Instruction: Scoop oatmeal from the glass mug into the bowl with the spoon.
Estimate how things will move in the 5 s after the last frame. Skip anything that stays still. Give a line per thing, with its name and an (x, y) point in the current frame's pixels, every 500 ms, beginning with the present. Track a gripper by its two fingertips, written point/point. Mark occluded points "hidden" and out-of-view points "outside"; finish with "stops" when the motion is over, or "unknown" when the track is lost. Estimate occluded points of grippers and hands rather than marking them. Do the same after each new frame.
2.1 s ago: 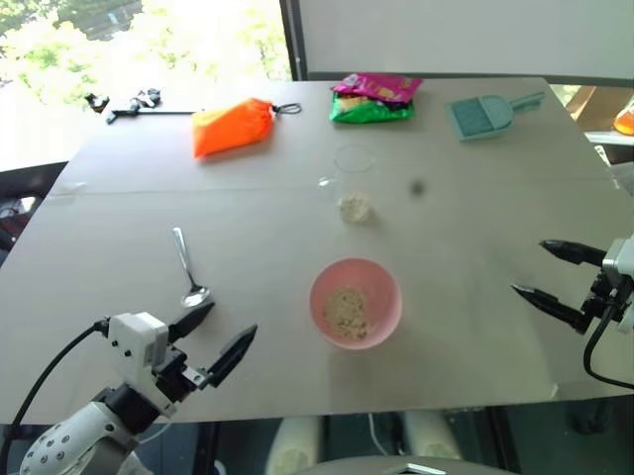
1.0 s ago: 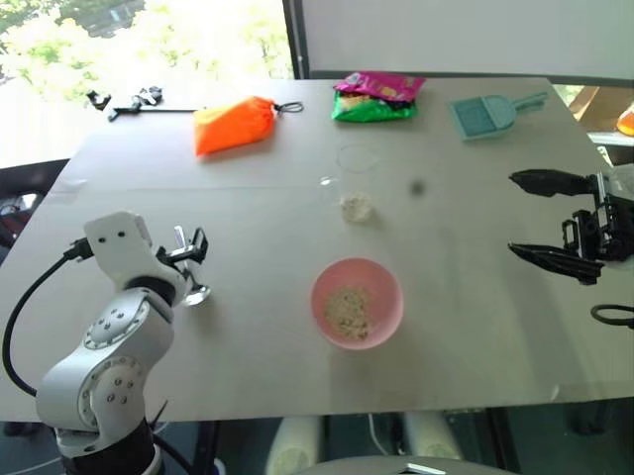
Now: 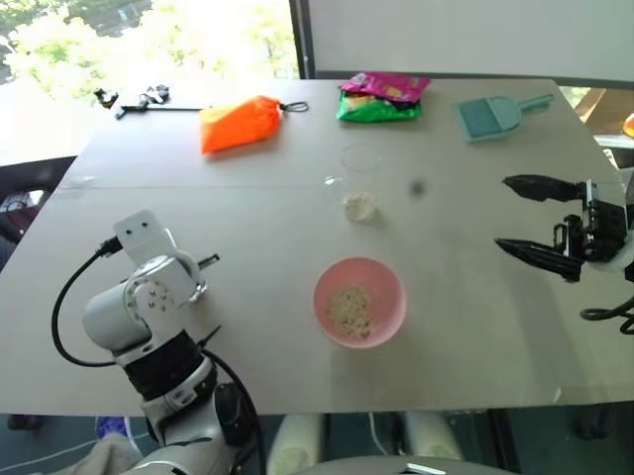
metal spoon: (186, 268) (232, 220) (293, 164) (330, 131) (332, 125) (337, 122) (347, 128) (418, 132) (468, 148) (475, 153) (470, 155)
left gripper: (179, 263)/(189, 260) (230, 214)/(237, 214) (295, 156)/(301, 160) (335, 123)/(339, 129) (335, 119)/(340, 125) (332, 113)/(341, 124) (313, 99)/(345, 137) (255, 130)/(294, 142) (285, 184)/(317, 191) (302, 179)/(324, 181) (307, 175)/(313, 176)
right gripper: (502, 180)/(494, 239) (457, 147)/(443, 187) (404, 113)/(393, 138) (372, 93)/(364, 109) (362, 95)/(354, 105) (357, 97)/(349, 102) (375, 99)/(368, 104) (456, 104)/(449, 109) (506, 125)/(499, 130) (511, 131)/(504, 135) (506, 135)/(499, 139)

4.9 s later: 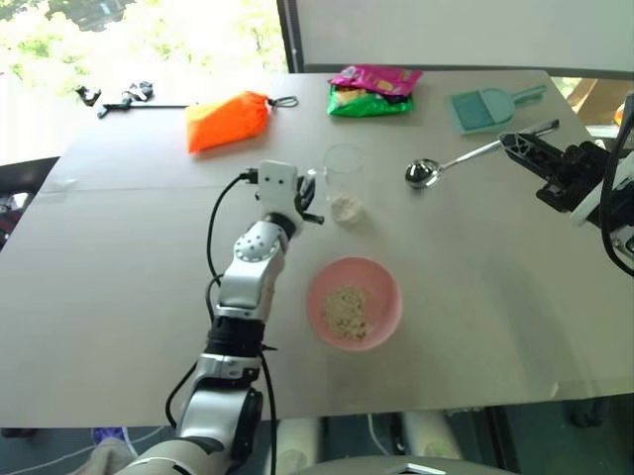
metal spoon: (471, 155) (469, 155) (398, 84) (357, 148) (340, 168) (349, 148) (363, 140) (376, 141) (384, 142) (392, 144) (397, 151)
glass mug: (343, 184) (336, 182) (324, 159) (332, 158) (329, 166) (328, 170) (330, 174) (332, 178) (332, 184) (332, 190) (332, 199)
spoonful of oatmeal: (347, 209) (343, 209) (324, 185) (328, 183) (320, 192) (325, 181) (333, 175) (342, 176) (346, 176) (349, 176) (354, 185)
left gripper: (308, 176)/(314, 177) (302, 170)/(308, 171) (290, 138)/(295, 140) (299, 128)/(304, 131) (301, 130)/(306, 134) (298, 137)/(303, 141) (299, 142)/(303, 145) (300, 148)/(305, 151) (301, 152)/(305, 156) (301, 156)/(305, 161) (304, 161)/(308, 166)
right gripper: (506, 135)/(499, 139) (504, 135)/(497, 139) (434, 51)/(426, 55) (372, 125)/(366, 130) (352, 147)/(346, 151) (367, 116)/(361, 120) (385, 106)/(379, 111) (404, 107)/(398, 112) (416, 108)/(410, 113) (429, 110)/(422, 115) (434, 116)/(428, 120)

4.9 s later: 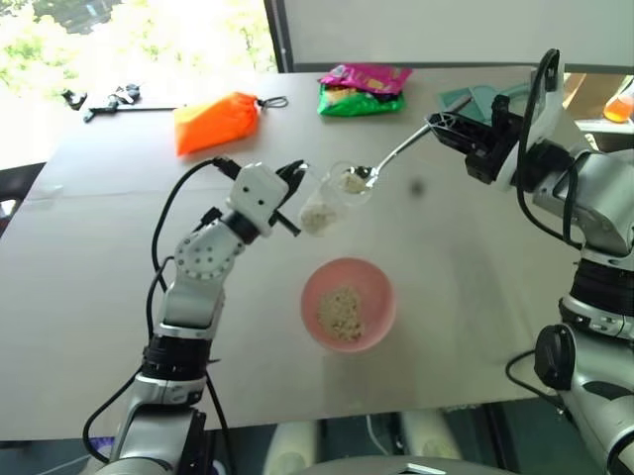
metal spoon: (396, 149) (401, 155) (403, 159) (402, 189) (385, 271) (384, 264) (382, 122) (358, 143) (310, 181) (252, 191) (236, 193)
glass mug: (332, 198) (334, 204) (331, 212) (312, 219) (305, 213) (305, 213) (312, 208) (306, 186) (297, 180) (244, 197) (230, 201)
spoonful of oatmeal: (353, 183) (357, 191) (359, 197) (361, 228) (363, 311) (360, 319) stops
left gripper: (303, 160)/(307, 165) (307, 165)/(311, 169) (305, 175)/(308, 180) (287, 182)/(291, 186) (278, 176)/(282, 180) (277, 175)/(281, 179) (282, 171)/(286, 175) (274, 155)/(279, 159) (263, 157)/(268, 161) (206, 188)/(212, 189) (189, 195)/(196, 196)
right gripper: (434, 115)/(427, 120) (437, 118)/(430, 123) (438, 122)/(432, 126) (434, 150)/(427, 155) (401, 235)/(394, 239) (390, 238)/(384, 244) (421, 80)/(413, 84) (389, 102)/(376, 109) (373, 135)/(337, 154) (474, 184)/(438, 211) (449, 218)/(434, 269)

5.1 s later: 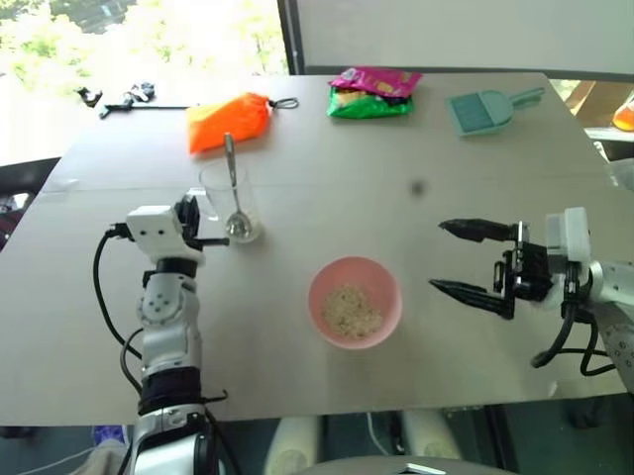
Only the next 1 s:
left gripper: (187, 195)/(194, 196) (174, 192)/(201, 196) (158, 232)/(207, 234)
right gripper: (438, 225)/(428, 281) (459, 211)/(444, 264) (492, 232)/(470, 276)

